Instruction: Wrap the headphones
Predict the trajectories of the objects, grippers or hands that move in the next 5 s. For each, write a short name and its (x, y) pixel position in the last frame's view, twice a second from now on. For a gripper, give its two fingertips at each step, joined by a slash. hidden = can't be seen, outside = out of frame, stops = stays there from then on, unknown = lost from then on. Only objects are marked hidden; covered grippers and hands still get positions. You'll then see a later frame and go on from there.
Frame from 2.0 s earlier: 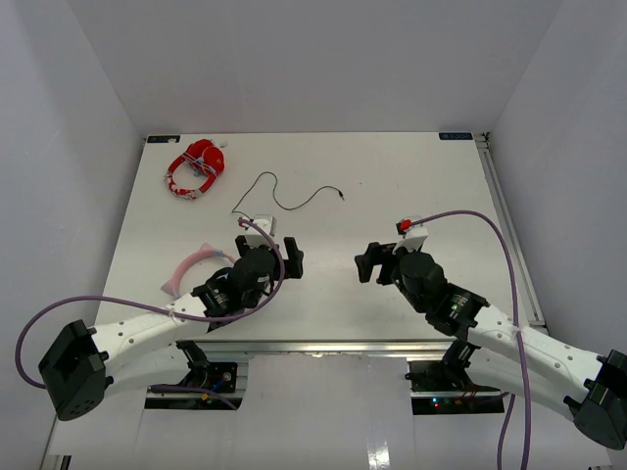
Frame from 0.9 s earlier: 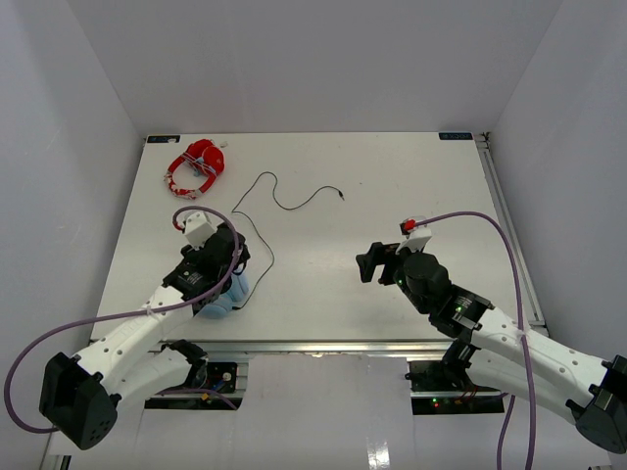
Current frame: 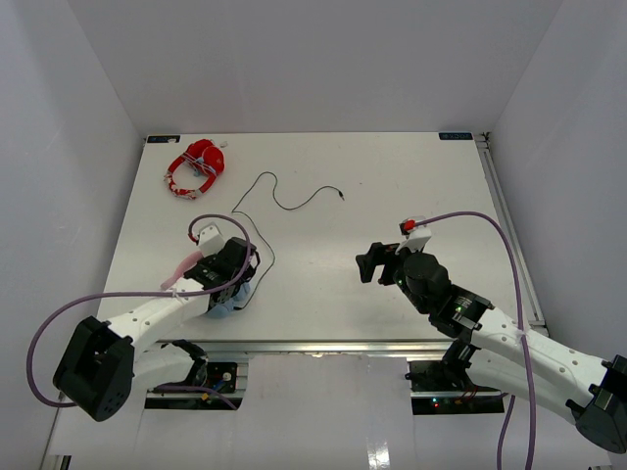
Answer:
pink and blue cat-ear headphones: (210, 281) (233, 274) (283, 246) (302, 261) (300, 275) (306, 283) (308, 287) (312, 292) (327, 275) (335, 285) (338, 296)
robot's left gripper: (227, 276)/(244, 266) (257, 266)/(271, 260) (287, 247)/(294, 250) (297, 271)/(291, 282) (291, 282)/(281, 297) (297, 290)/(286, 303) (303, 291)/(293, 303) (308, 289)/(290, 310) (288, 236)/(296, 254) (267, 217)/(294, 224) (304, 231)/(328, 251)
robot's right gripper: (358, 256)/(387, 252) (354, 259)/(383, 253) (355, 257)/(379, 243) (346, 264)/(359, 242) (335, 265)/(344, 244) (316, 256)/(322, 240) (307, 257)/(309, 254) (323, 259)/(324, 258) (354, 248)/(356, 247) (365, 268)/(368, 267) (366, 280)/(369, 279)

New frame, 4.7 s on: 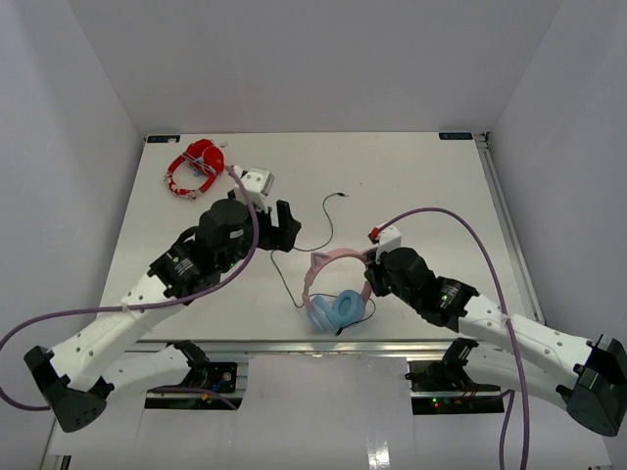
pink and blue cat-ear headphones: (337, 293) (338, 298) (339, 301) (342, 305) (345, 312) (348, 316) (353, 317) (354, 313) stops
robot's left gripper: (270, 215)/(299, 223) (315, 241)/(336, 264) (337, 248)/(350, 270) (343, 252)/(352, 266) (333, 259)/(343, 276) (340, 268)/(344, 274) (341, 271)/(343, 275) (336, 271)/(339, 274) (323, 268)/(326, 271) (321, 267)/(324, 270) (315, 269)/(325, 279)
robot's right gripper: (366, 273)/(368, 272) (366, 281)/(369, 280) (368, 281)/(370, 280) (371, 285)/(374, 283) (371, 288)/(374, 287) (370, 289)/(372, 287) (373, 291)/(377, 288) (358, 284)/(378, 273) (359, 277)/(378, 267) (362, 276)/(364, 274) (362, 279)/(364, 278)

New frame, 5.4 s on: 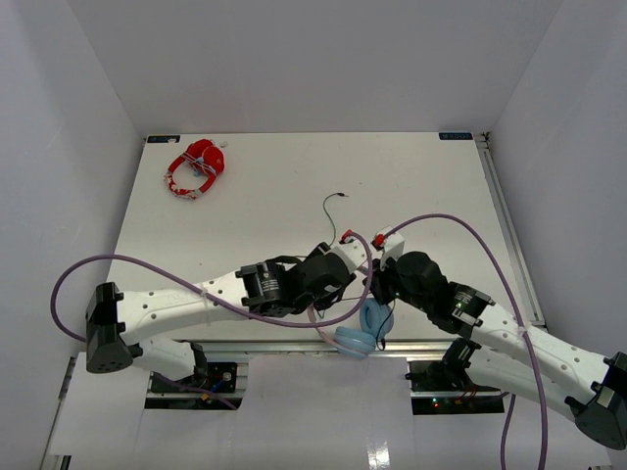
pink and blue cat-ear headphones: (353, 312) (353, 312) (353, 312) (352, 311) (350, 310) (351, 312) (351, 313) (346, 309) (319, 264) (294, 222) (315, 263)
robot's left gripper: (317, 269)/(331, 284) (322, 270)/(331, 280) (317, 269)/(327, 282) (318, 264)/(327, 274) (322, 258)/(331, 268) (324, 259)/(334, 270) (330, 269)/(331, 271) (318, 273)/(319, 274) (278, 240)/(279, 241) (239, 211)/(241, 211) (274, 240)/(276, 240)
robot's right gripper: (363, 281)/(365, 280) (363, 280)/(365, 279) (364, 281)/(366, 280) (363, 280)/(365, 278) (361, 282)/(363, 280) (361, 283)/(363, 282) (362, 284)/(364, 282) (353, 283)/(373, 270) (358, 269)/(380, 255) (356, 272)/(374, 252) (329, 282)/(341, 254)

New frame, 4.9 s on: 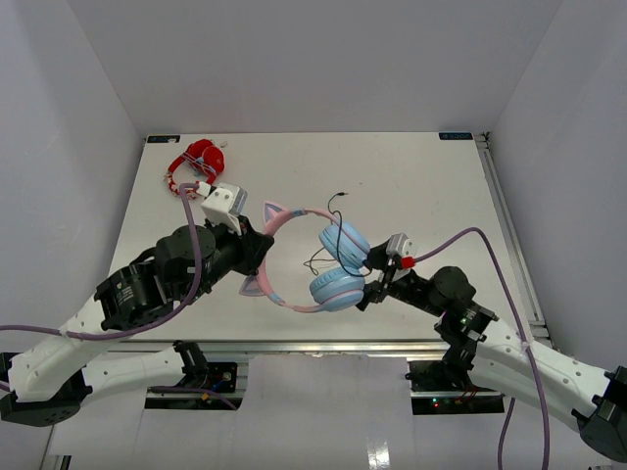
pink and blue cat-ear headphones: (313, 260) (323, 282) (319, 296) (293, 279) (274, 266) (289, 260) (273, 249) (257, 220) (255, 222) (269, 231) (287, 240)
robot's left gripper: (270, 237)/(272, 237) (290, 253)/(291, 253) (289, 266)/(290, 267) (249, 260)/(251, 260) (238, 247)/(240, 247) (241, 246)/(243, 246) (222, 244)/(223, 244) (201, 219)/(202, 219) (194, 214)/(196, 214) (217, 222)/(219, 222) (236, 227)/(237, 227)
robot's right gripper: (332, 283)/(344, 256) (326, 272)/(331, 254) (351, 224)/(351, 224) (392, 209)/(392, 209) (369, 240)/(369, 240) (368, 234)/(368, 234) (378, 240)/(378, 240) (365, 277)/(365, 277) (352, 283)/(370, 262) (345, 301)/(354, 266) (336, 324)/(334, 286)

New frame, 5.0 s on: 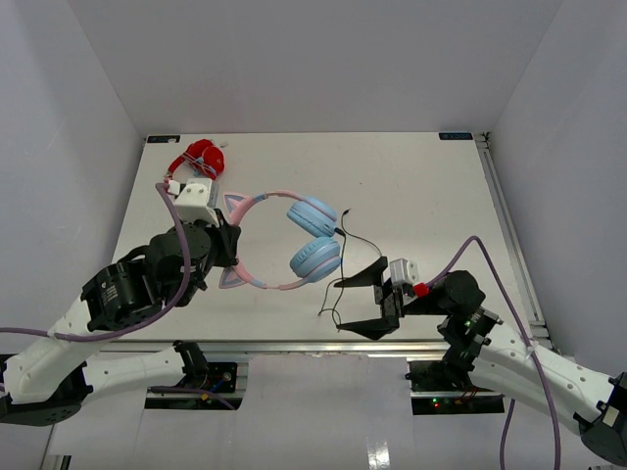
pink and blue cat-ear headphones: (287, 240) (289, 237) (285, 233) (291, 277) (312, 320) (317, 332) (311, 313) (308, 290) (306, 279) (305, 265) (305, 251)
robot's left gripper: (236, 227)/(238, 227) (238, 225)/(240, 225) (234, 222)/(236, 222) (246, 240)/(248, 241) (292, 278)/(292, 279) (297, 291)/(297, 293) (287, 289)/(288, 290) (270, 271)/(272, 272) (265, 265)/(266, 266) (260, 254)/(262, 254) (257, 242)/(258, 242)
robot's right gripper: (336, 324)/(334, 286) (327, 326)/(324, 300) (317, 328)/(314, 310) (307, 305)/(307, 305) (295, 289)/(295, 289) (306, 259)/(306, 259) (331, 258)/(331, 258) (332, 270)/(332, 270) (325, 281)/(325, 281) (320, 293)/(320, 292) (317, 302)/(317, 301)

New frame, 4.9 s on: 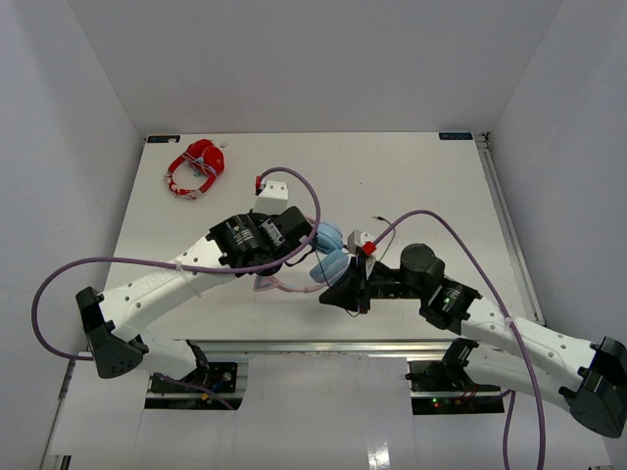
pink and blue cat-ear headphones: (305, 253) (305, 242) (305, 235) (306, 227) (307, 225) (303, 224) (296, 224) (296, 240) (295, 261) (289, 257) (269, 233)
robot's left gripper: (256, 243)/(258, 243) (256, 235)/(258, 235) (256, 232)/(257, 232) (254, 226)/(255, 226) (256, 226)/(258, 226) (251, 226)/(253, 225) (244, 225)/(246, 225) (243, 232)/(245, 232) (250, 247)/(252, 247) (253, 250)/(254, 251) (197, 216)/(198, 216)
robot's right gripper: (318, 300)/(318, 299) (312, 299)/(312, 299) (305, 298)/(305, 297) (306, 296)/(307, 294) (307, 297)/(309, 293) (311, 304)/(314, 299) (312, 307)/(314, 303) (309, 313)/(309, 313) (331, 280)/(331, 280) (340, 242)/(340, 242) (339, 248)/(339, 248)

